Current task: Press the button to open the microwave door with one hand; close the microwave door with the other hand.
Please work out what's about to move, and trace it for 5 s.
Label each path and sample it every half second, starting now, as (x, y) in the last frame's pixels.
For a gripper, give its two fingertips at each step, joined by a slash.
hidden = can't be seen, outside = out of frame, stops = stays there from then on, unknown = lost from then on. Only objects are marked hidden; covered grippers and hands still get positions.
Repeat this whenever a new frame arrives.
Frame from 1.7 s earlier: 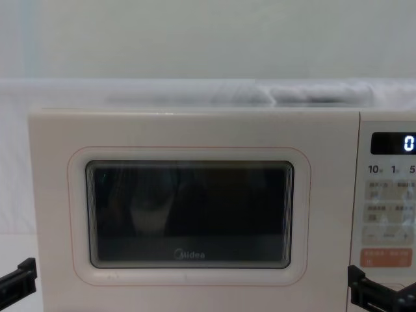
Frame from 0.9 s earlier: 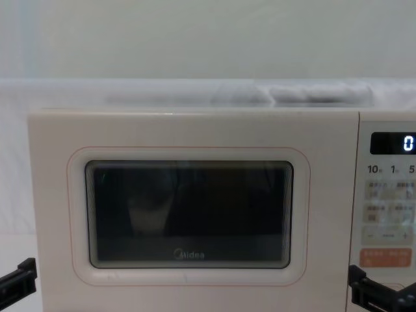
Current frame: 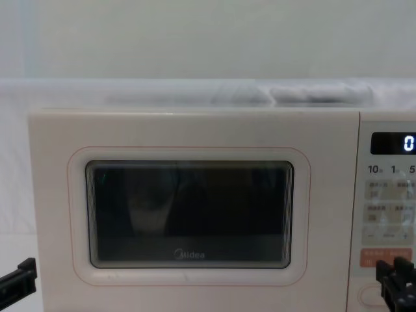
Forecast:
right gripper: (381, 268)/(398, 265) (387, 271)/(400, 269) (392, 274)/(402, 273) (393, 283)/(401, 282) (386, 300)/(395, 300) (382, 306)/(391, 306) (382, 298)/(390, 298) (380, 297)/(388, 297) (375, 298)/(383, 298) (372, 297)/(380, 297) (369, 295)/(378, 295)

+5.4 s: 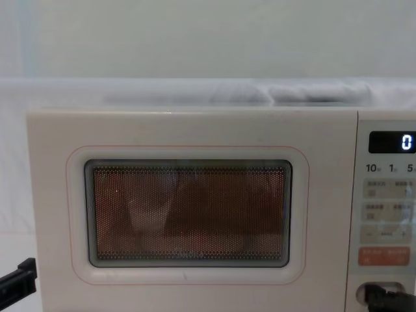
cream microwave door: (192, 213) (196, 225) (88, 231) (23, 228) stops
right gripper: (368, 292)/(376, 292) (366, 291)/(375, 291) (376, 291)/(384, 291) (380, 297)/(388, 297) (380, 300)/(389, 300) (381, 301)/(389, 301) outside outside outside outside outside

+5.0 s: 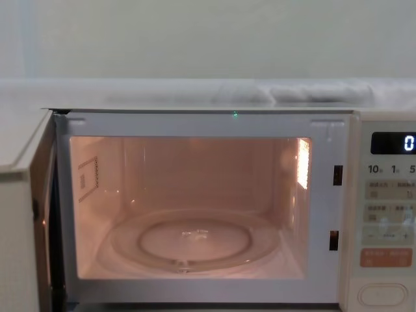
cream microwave door: (23, 229) (23, 229) (23, 229) (23, 229) (23, 229) (23, 229) (23, 229) (25, 229) (40, 230) (105, 232) (168, 230)
left gripper: outside outside outside outside outside outside outside outside outside (36, 158)/(28, 155) (101, 166)/(93, 162)

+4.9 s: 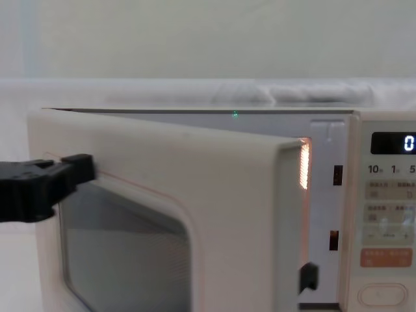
cream microwave door: (166, 231) (178, 229) (191, 227) (202, 224) (203, 220) (201, 218) (199, 216) (196, 215) stops
left gripper: (91, 167)/(83, 163) (140, 161)/(132, 158) (190, 156)/(181, 152) (232, 150)/(223, 147) (241, 144)/(232, 142) (259, 140)/(250, 139) (263, 138)/(254, 137) (262, 136)/(254, 134) (261, 133)/(253, 132) (294, 148)/(285, 146) (266, 181)/(257, 178)

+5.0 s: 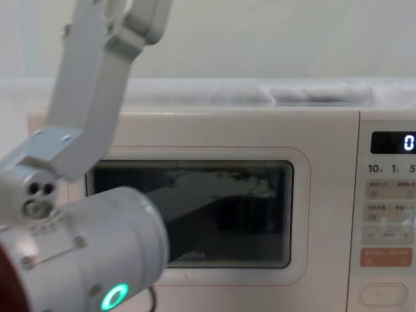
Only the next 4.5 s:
left gripper: (266, 181)/(257, 178) (171, 218)/(162, 215) (77, 240)/(68, 237) outside outside outside outside (21, 283)/(0, 280) stops

